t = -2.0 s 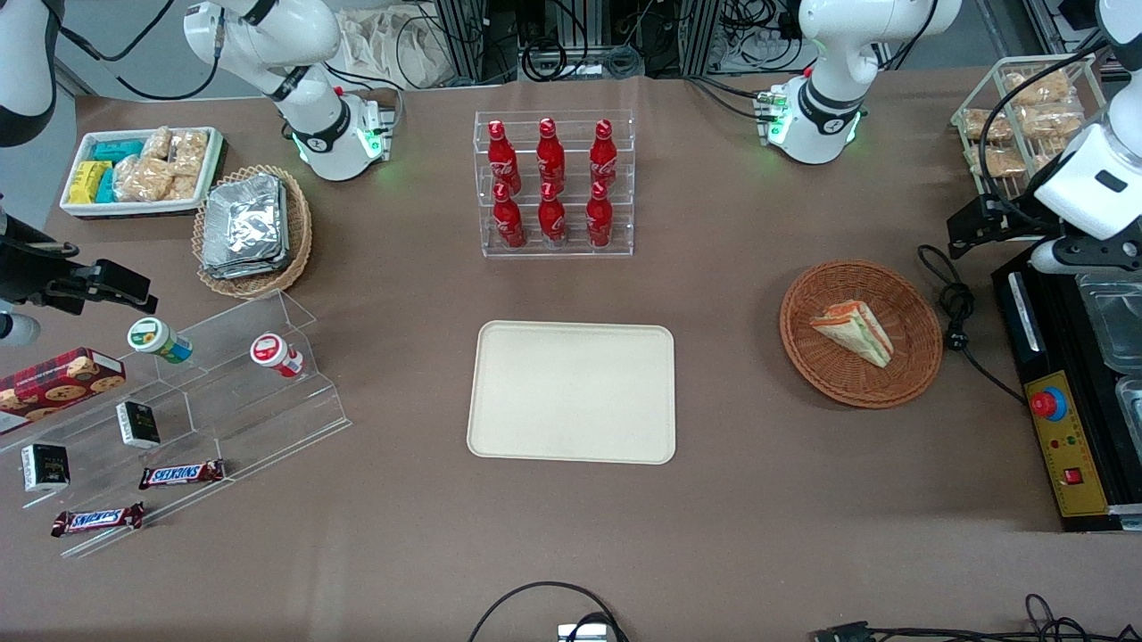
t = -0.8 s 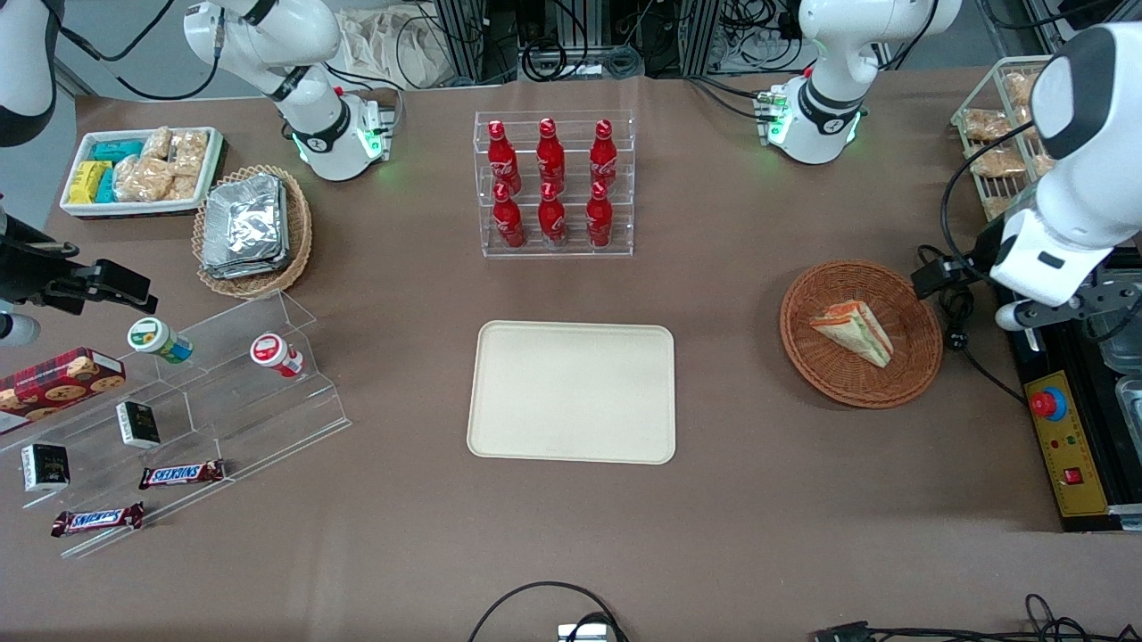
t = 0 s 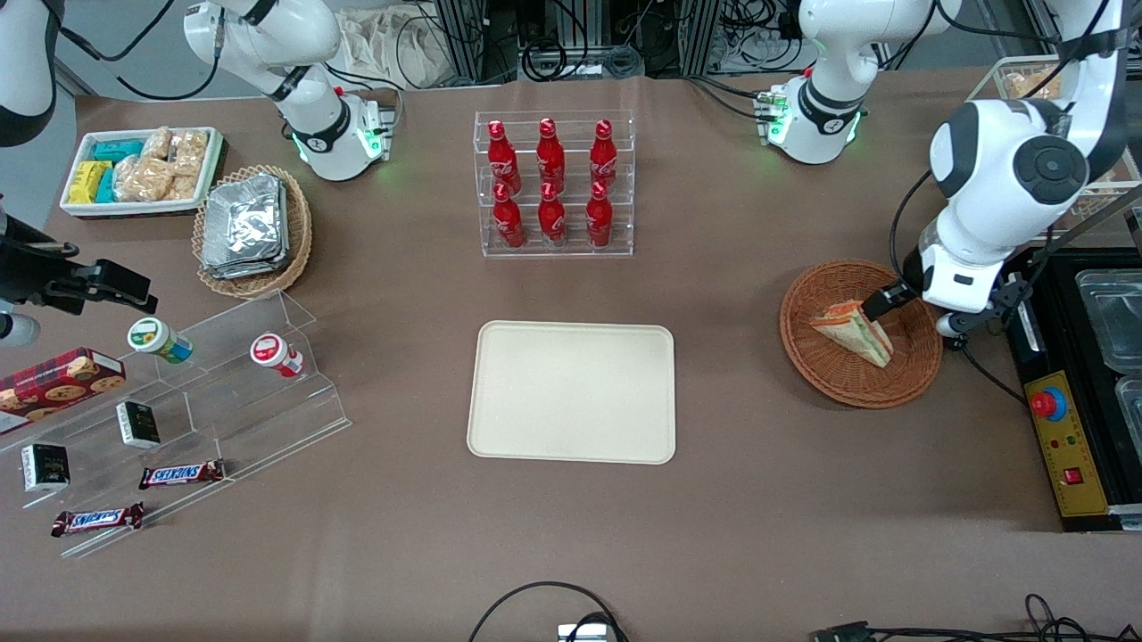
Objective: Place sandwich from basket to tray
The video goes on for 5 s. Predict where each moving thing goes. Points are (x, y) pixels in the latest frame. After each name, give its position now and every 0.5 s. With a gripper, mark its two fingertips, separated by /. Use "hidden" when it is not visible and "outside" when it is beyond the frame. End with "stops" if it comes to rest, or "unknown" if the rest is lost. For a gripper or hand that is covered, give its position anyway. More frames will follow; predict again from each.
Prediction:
triangular sandwich: (855, 330) (855, 330) (855, 330) (855, 330) (855, 330) (855, 333) (855, 338) (848, 345) (822, 353) (772, 354) (717, 362)
gripper: (871, 317)/(915, 293) (857, 321)/(894, 295) (847, 328)/(880, 302) (839, 336)/(869, 311) (840, 335)/(860, 319) (846, 332)/(854, 326) (853, 326)/(861, 323) (840, 330)/(849, 329) (817, 334)/(827, 337) (768, 331)/(778, 334) (713, 336)/(723, 339)

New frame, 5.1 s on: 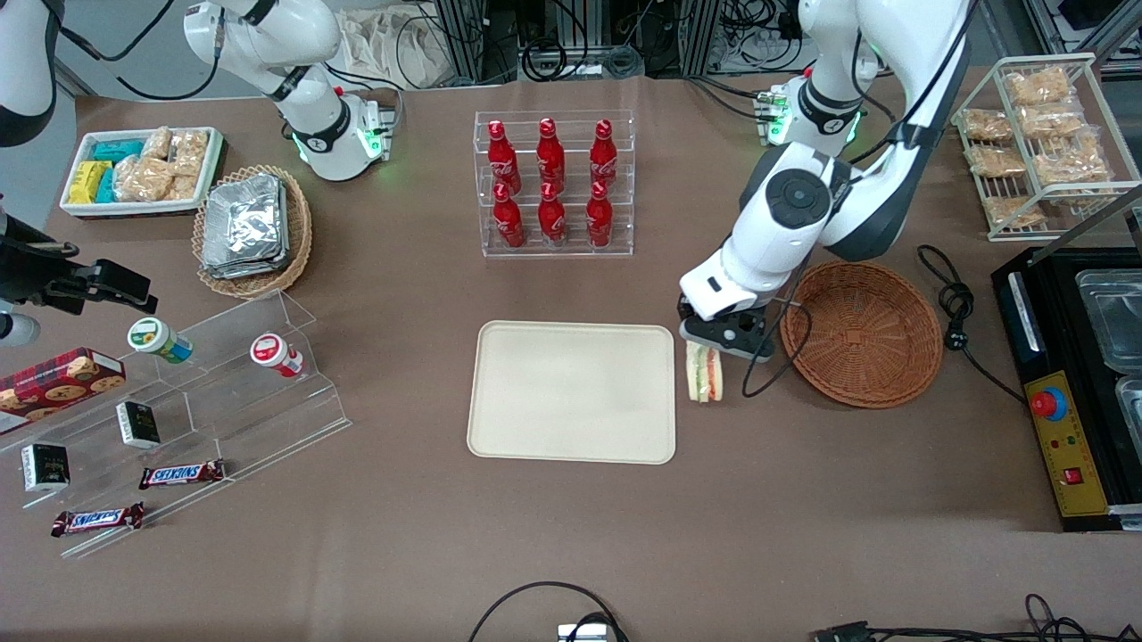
triangular sandwich: (703, 364) (677, 379) (653, 386) (640, 387) stops
gripper: (699, 339)/(710, 343) (666, 354)/(677, 357) (639, 364)/(650, 367) (635, 370)/(645, 373) (628, 368)/(653, 374) (616, 370)/(664, 379) (649, 374)/(703, 373) (728, 383)/(788, 369) (788, 380)/(849, 359) (803, 375)/(866, 354) (875, 327)/(945, 313)

